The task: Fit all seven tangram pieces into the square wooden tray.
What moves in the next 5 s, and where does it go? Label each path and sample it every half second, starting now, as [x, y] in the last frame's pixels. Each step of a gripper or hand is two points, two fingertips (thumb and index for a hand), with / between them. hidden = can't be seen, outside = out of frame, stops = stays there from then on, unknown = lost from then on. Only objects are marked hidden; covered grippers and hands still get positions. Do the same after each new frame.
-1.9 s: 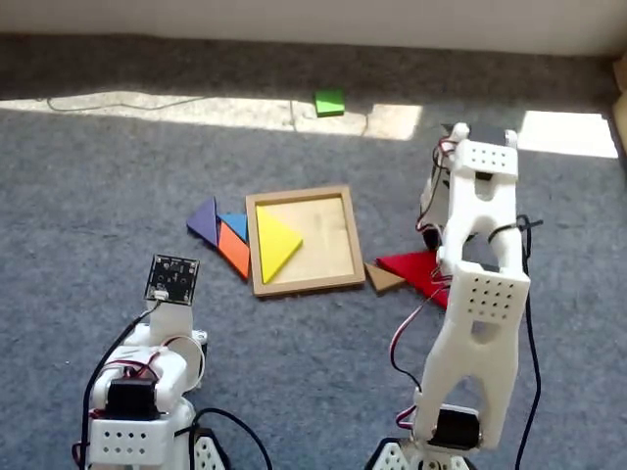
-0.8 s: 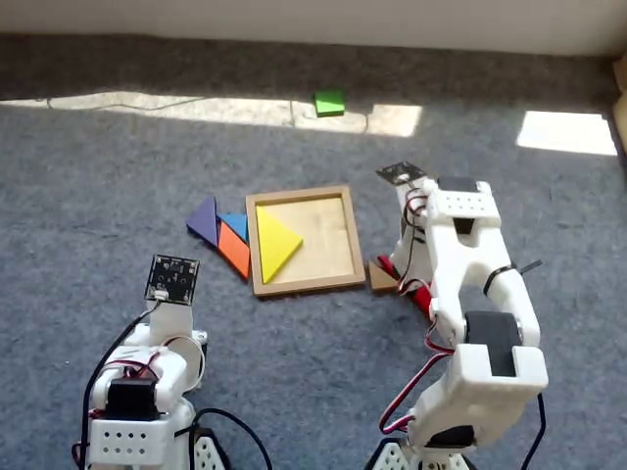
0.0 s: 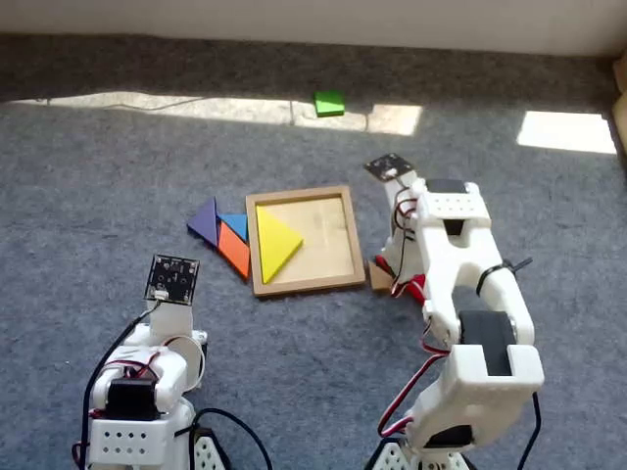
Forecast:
large red triangle: [414, 281] [419, 299] [423, 311] [424, 316] stops
right gripper: [411, 291]/[443, 268] [411, 290]/[439, 269] [410, 287]/[440, 270] [409, 288]/[443, 279] [410, 291]/[446, 293] [410, 293]/[448, 304] [411, 297]/[450, 310] [409, 305]/[448, 314] [405, 309]/[442, 314] stops

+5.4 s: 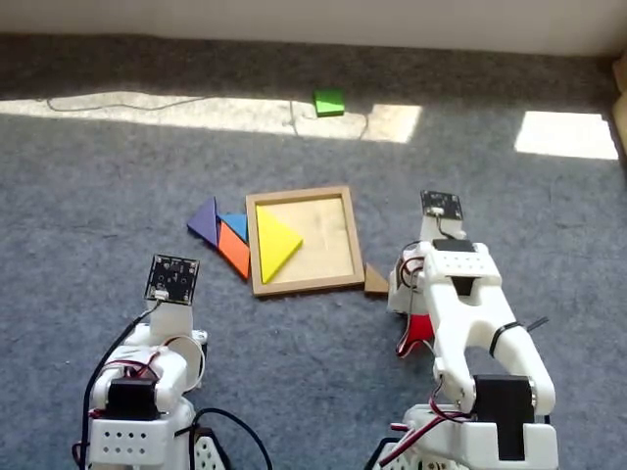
large red triangle: [421, 316] [421, 316] [421, 316] [420, 320] [418, 325] [418, 325] [414, 326] [410, 328] [405, 329] [397, 321] [407, 311]
right gripper: [408, 311]/[441, 315] [408, 311]/[440, 315] [409, 311]/[439, 315] [409, 308]/[438, 311] [413, 298]/[444, 301] [413, 305]/[447, 308] [409, 308]/[442, 310] [403, 310]/[434, 310] [398, 311]/[426, 310] [392, 302]/[414, 300] [395, 263]/[422, 260]

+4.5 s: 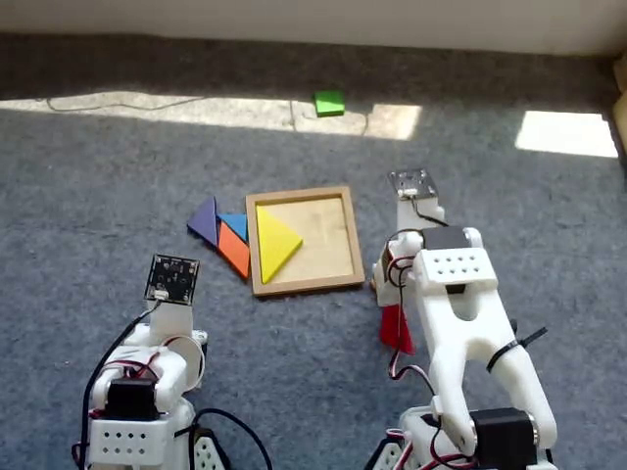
large red triangle: [397, 321] [407, 311] [404, 312] [402, 312] [399, 313] [391, 314] [377, 319] [364, 327] [353, 335] [342, 343] [339, 351]
small brown triangle: [383, 284] [385, 284] hidden hidden hidden hidden hidden hidden hidden hidden [381, 271]
right gripper: [392, 302]/[414, 300] [395, 263]/[422, 260] [391, 280]/[420, 275] [388, 297]/[417, 290] [384, 312]/[414, 303] [378, 318]/[405, 307] [373, 312]/[398, 307] [360, 319]/[381, 314] [346, 330]/[365, 322] [333, 340]/[350, 330] [328, 352]/[345, 342]

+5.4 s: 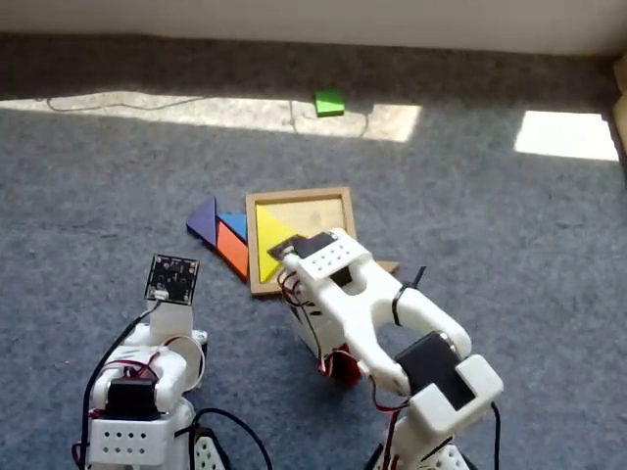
large red triangle: [341, 354] [332, 304] [297, 229] [305, 260] [306, 264] stops
right gripper: [331, 363]/[348, 352] [324, 305]/[340, 295] [291, 232]/[306, 219] [302, 273]/[308, 252] [302, 278]/[309, 255] [302, 276]/[312, 253] [300, 264]/[315, 245] [321, 231]/[341, 217] [362, 212]/[385, 205] [380, 191]/[403, 191] [376, 158]/[397, 162]

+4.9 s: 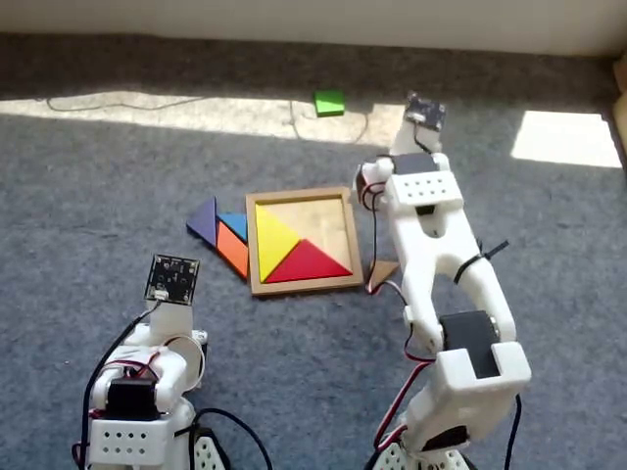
right gripper: [380, 170]/[402, 176] [361, 108]/[380, 106] [337, 95]/[358, 92] [337, 101]/[356, 97] [337, 106]/[355, 103] [338, 105]/[356, 101] [336, 105]/[355, 101] [362, 120]/[378, 117] [391, 102]/[407, 101] [419, 74]/[436, 74] [444, 86]/[461, 87]
hand on the right: outside [371, 414]/[391, 397] [325, 407]/[341, 380] [333, 433]/[341, 413] [340, 460]/[340, 446] [347, 427]/[354, 412] [368, 420]/[373, 403] outside outside outside outside

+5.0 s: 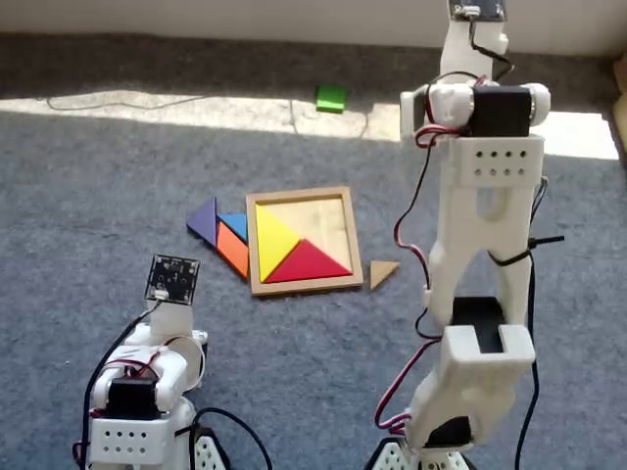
small brown triangle: [381, 271] [381, 271] [381, 271] [382, 280] [385, 294] [385, 297] [385, 297] [385, 297] hidden hidden hidden
green square: [331, 99] [331, 99] [331, 99] [359, 158] [405, 256] [414, 275] [414, 275] [414, 275] hidden hidden hidden
right gripper: [444, 86]/[461, 87] [452, 142]/[469, 143] [447, 201]/[466, 202] [447, 238]/[466, 239] [450, 258]/[468, 261] [440, 274]/[458, 276] [421, 308]/[438, 303] [388, 318]/[407, 307] [375, 320]/[395, 304] [377, 305]/[396, 287] [374, 296]/[393, 278]
hand on the left: outside outside [338, 132]/[334, 110] [335, 139]/[345, 114] [331, 151]/[363, 120] outside outside outside outside outside outside

